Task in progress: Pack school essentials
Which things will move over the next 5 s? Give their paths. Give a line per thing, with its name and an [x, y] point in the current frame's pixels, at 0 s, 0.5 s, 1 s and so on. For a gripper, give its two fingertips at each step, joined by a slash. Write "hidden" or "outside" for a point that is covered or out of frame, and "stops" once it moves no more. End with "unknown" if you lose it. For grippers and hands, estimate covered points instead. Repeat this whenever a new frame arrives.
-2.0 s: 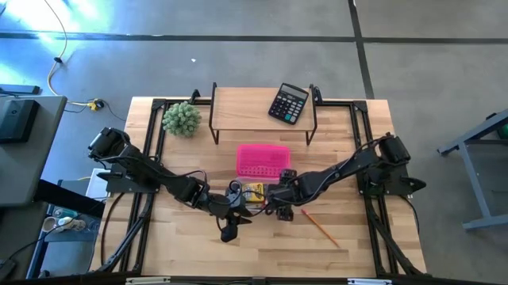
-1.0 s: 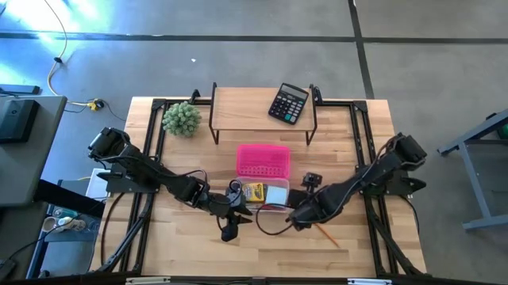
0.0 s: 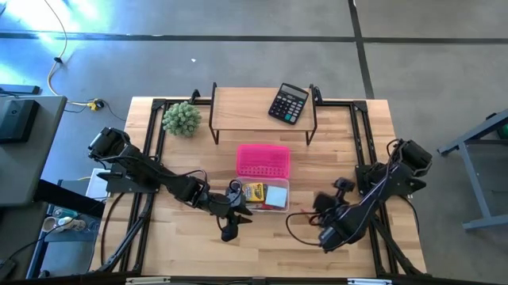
robot's left gripper: [252, 215]/[252, 221] [252, 215]/[252, 221] [252, 213]/[252, 219] [252, 214]/[252, 219] [252, 214]/[252, 220] [251, 214]/[251, 220] [251, 214]/[251, 220] [250, 214]/[250, 220] [248, 213]/[248, 219] [241, 207]/[241, 213] [233, 204]/[233, 210]
robot's right gripper: [323, 203]/[333, 183] [332, 197]/[343, 179] [319, 214]/[329, 197] [314, 221]/[322, 210] [312, 227]/[319, 217] [313, 228]/[319, 220] [314, 229]/[319, 222] [314, 228]/[318, 222] [315, 227]/[316, 225] [314, 226]/[315, 225] [311, 226]/[312, 226]

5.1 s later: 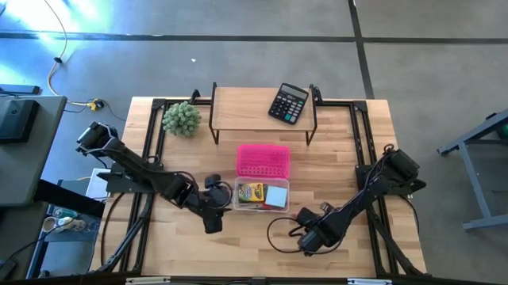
orange pencil: hidden [314, 234] [293, 231] [274, 211] [263, 201] [263, 200] [263, 202] [263, 203] stops
robot's left gripper: [231, 203]/[232, 209] [223, 200]/[224, 206] [223, 201]/[223, 207] stops
robot's right gripper: [310, 226]/[311, 226] [304, 233]/[304, 232] [286, 232]/[286, 231] [267, 211]/[267, 210] [259, 194]/[260, 194] [260, 199]/[260, 199] [258, 203]/[258, 202] [259, 204]/[259, 203] [259, 206]/[259, 204] [260, 207]/[260, 202] [263, 197]/[263, 191]

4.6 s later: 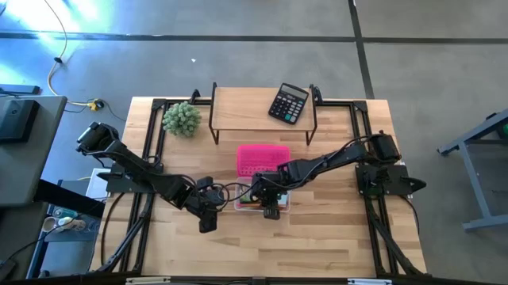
robot's left gripper: [221, 205]/[221, 210] [222, 204]/[222, 209] [229, 192]/[228, 199] [220, 186]/[219, 192] [207, 181]/[206, 186] [203, 179]/[201, 185] stops
robot's right gripper: [261, 207]/[261, 201] [263, 194]/[263, 188] [270, 169]/[269, 162] [288, 154]/[289, 148] [306, 158]/[306, 153] [314, 165]/[313, 160] [316, 175]/[316, 170] stops

